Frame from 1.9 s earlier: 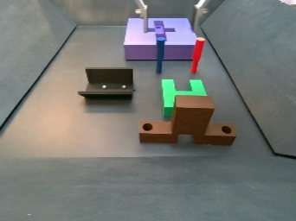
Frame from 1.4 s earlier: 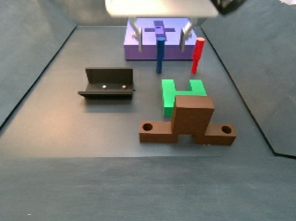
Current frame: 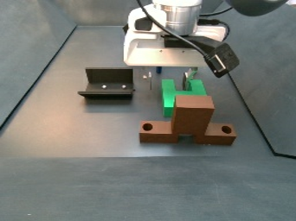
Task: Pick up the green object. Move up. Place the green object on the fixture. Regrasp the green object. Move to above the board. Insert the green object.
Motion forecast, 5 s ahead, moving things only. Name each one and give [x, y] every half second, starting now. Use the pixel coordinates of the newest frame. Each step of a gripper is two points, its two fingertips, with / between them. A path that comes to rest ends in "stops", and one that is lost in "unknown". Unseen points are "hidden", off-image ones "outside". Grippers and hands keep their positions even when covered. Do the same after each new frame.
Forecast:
green U-shaped block: [185, 98] [185, 98] [185, 97] [185, 95] [185, 92] [186, 86] [189, 77] [189, 77] [189, 77] [189, 77] [181, 74]
gripper: [149, 87]/[181, 88] [149, 88]/[181, 89] [159, 90]/[173, 90] [159, 87]/[173, 87] [159, 85]/[173, 85] [160, 84]/[173, 84] [161, 68]/[176, 69] [161, 68]/[176, 69] [161, 68]/[176, 69] [161, 68]/[176, 69] [156, 66]/[171, 67]

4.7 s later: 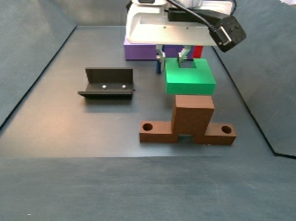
green U-shaped block: [189, 77] [176, 72] [155, 56] [139, 30] [129, 19] [122, 31] [116, 50] [109, 62] [107, 67] [106, 71] [105, 72]
gripper: [161, 68]/[176, 69] [149, 62]/[164, 64] [128, 44]/[145, 46] [111, 15]/[129, 17] [100, 2]/[118, 3] [95, 13]/[112, 15] [91, 33]/[108, 34] [87, 45]/[102, 46] [85, 56]/[100, 57] [83, 57]/[98, 57] [73, 56]/[107, 57]

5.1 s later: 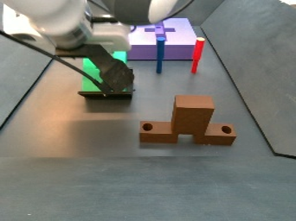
gripper: [72, 54]/[106, 55] [59, 38]/[96, 39] [52, 34]/[91, 33] [49, 37]/[89, 34] [47, 37]/[87, 35] [44, 37]/[85, 37] [43, 37]/[84, 38] [44, 33]/[83, 36] [47, 33]/[85, 36] [58, 41]/[93, 43] [65, 45]/[99, 46]

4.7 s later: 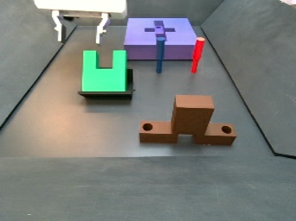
green U-shaped block: [105, 72] [105, 72] [105, 72] [105, 72] [103, 72] [102, 72] [100, 72] [99, 72] [100, 69] [93, 41] hidden
gripper: [62, 42]/[96, 44] [67, 47]/[101, 48] [72, 59]/[105, 59] [74, 63]/[106, 62] [73, 63]/[105, 62] [71, 64]/[104, 64] [79, 64]/[93, 64] [77, 64]/[92, 64] [79, 63]/[94, 63] [70, 32]/[87, 32] outside

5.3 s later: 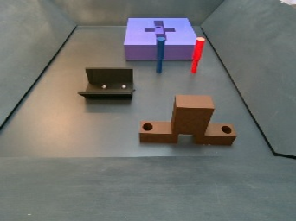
green U-shaped block: hidden hidden hidden hidden hidden hidden [171, 4] [169, 12] [163, 16] [163, 14] [161, 15]
gripper: outside outside outside outside outside outside outside outside/[162, 0] [145, 4]/[157, 5] [145, 4]/[157, 5] [143, 4]/[154, 5]

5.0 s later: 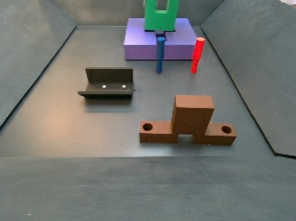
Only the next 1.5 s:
gripper: [143, 4]/[154, 5] [141, 6]/[153, 7] [145, 9]/[156, 10] [144, 14]/[156, 15]

